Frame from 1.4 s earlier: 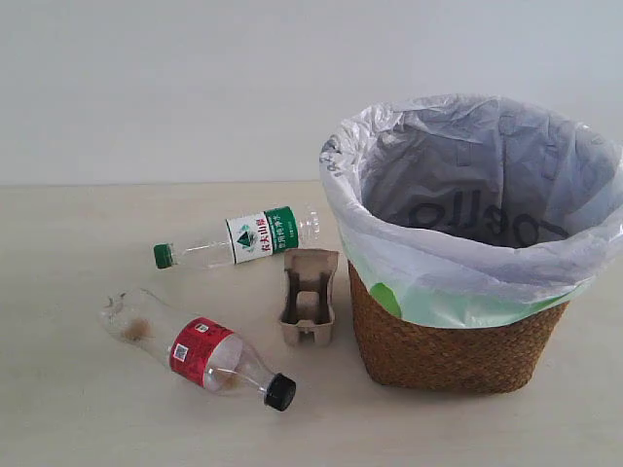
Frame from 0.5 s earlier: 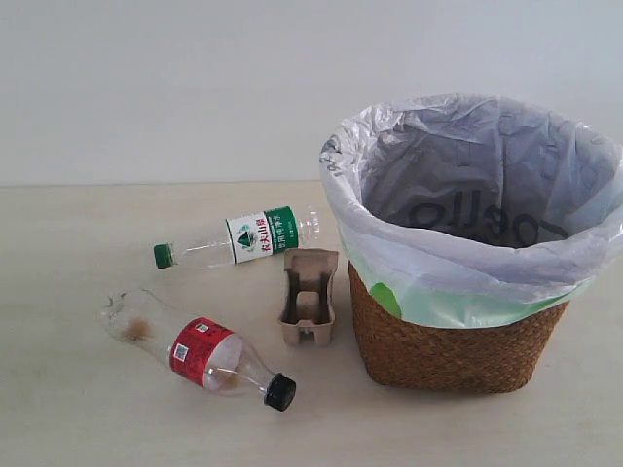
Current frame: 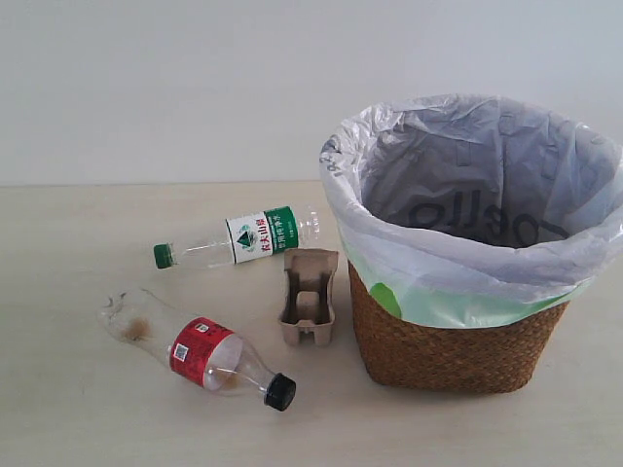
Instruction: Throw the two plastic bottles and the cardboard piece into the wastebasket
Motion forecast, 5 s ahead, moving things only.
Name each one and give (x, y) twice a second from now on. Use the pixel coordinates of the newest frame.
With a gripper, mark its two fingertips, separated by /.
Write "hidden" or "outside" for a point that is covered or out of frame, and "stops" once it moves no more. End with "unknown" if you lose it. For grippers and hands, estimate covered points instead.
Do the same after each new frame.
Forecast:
red-label cola bottle: (193, 349) (193, 349) (193, 349) (193, 349) (193, 349) (193, 349) (194, 349) (199, 349) (203, 349) (190, 320) (64, 243)
brown cardboard tray piece: (309, 297) (309, 297) (309, 297) (309, 297) (309, 297) (309, 297) (309, 297) (309, 297) (309, 297) (311, 284) (309, 297)
robot's left gripper: outside outside outside (11, 267)/(12, 271) (125, 314)/(124, 319) (145, 313)/(143, 318) (166, 266)/(148, 332) (172, 298)/(149, 360) (188, 295)/(164, 353) (171, 319)/(166, 361) (33, 276)/(73, 297)

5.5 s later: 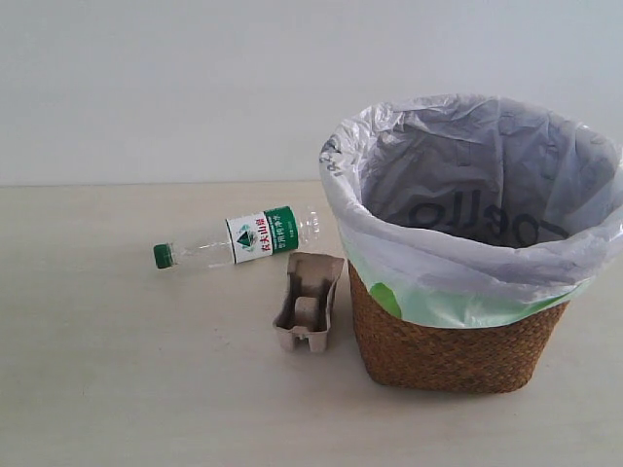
red-label cola bottle: hidden hidden (324, 51) (492, 195) (469, 236) stops
green-label water bottle: (241, 239) (241, 239) (241, 239) (241, 239) (241, 239) (241, 239) (241, 239) (241, 239) (241, 239) (238, 239) (177, 219)
robot's left gripper: outside outside outside (202, 47)/(297, 26) (133, 129)/(207, 173) (179, 189)/(206, 254) (199, 217)/(216, 281) (219, 204)/(233, 250) (230, 213)/(242, 264) (236, 219)/(243, 262) (187, 199)/(213, 227)

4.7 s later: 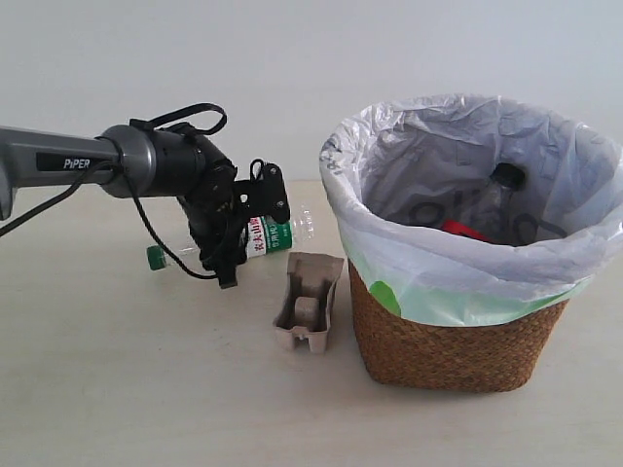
red-label cola bottle: (469, 236) (469, 236) (469, 236) (469, 236) (469, 236) (495, 236) stops
green-label water bottle: (236, 239) (138, 206) (41, 173) hidden (138, 105) (380, 236) (426, 262) stops
robot's left gripper: (230, 222)/(239, 260) (143, 174)/(178, 194) (22, 176)/(75, 180) outside (142, 114)/(181, 96) outside (113, 129)/(195, 144) (151, 223)/(224, 234) (227, 271)/(290, 272) (265, 282)/(326, 288) (289, 284)/(351, 294)

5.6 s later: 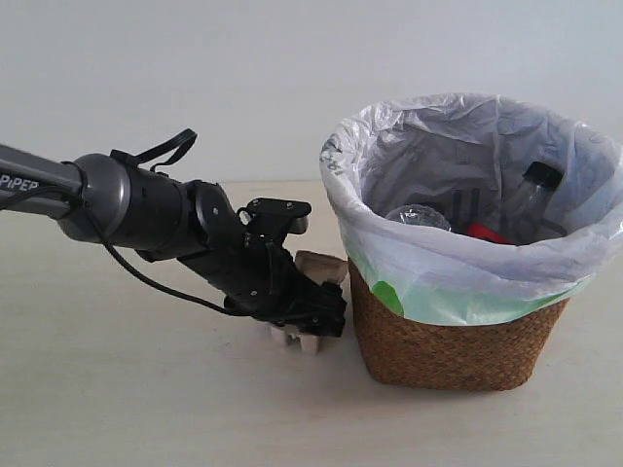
red-label cola bottle: (495, 234) (497, 236) (492, 237) (492, 237) (492, 237) (488, 237) (482, 236) stops
brown cardboard tray piece: (309, 301) (313, 278) (240, 281) (77, 305) (68, 286) hidden hidden hidden hidden hidden hidden
robot's left gripper: (285, 302)/(345, 317) (299, 286)/(330, 294) (229, 286)/(262, 292) (51, 308)/(94, 303) outside/(42, 317) (301, 42)/(335, 5) (290, 81)/(387, 51) (241, 124)/(247, 125) (52, 257)/(57, 256) (7, 356)/(12, 355) outside

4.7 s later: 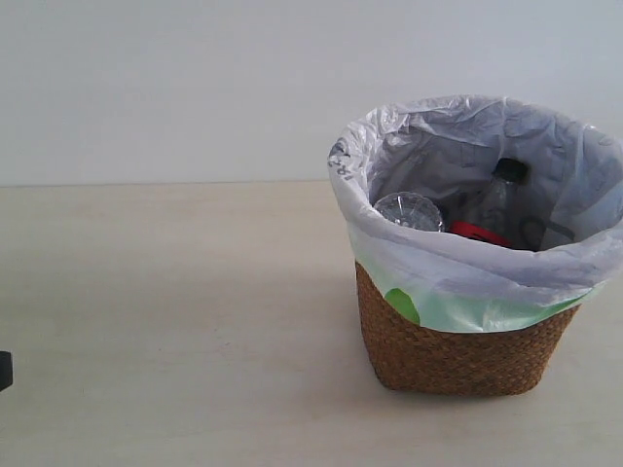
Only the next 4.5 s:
robot's left gripper: (7, 355)/(12, 355) outside outside outside outside outside outside stops

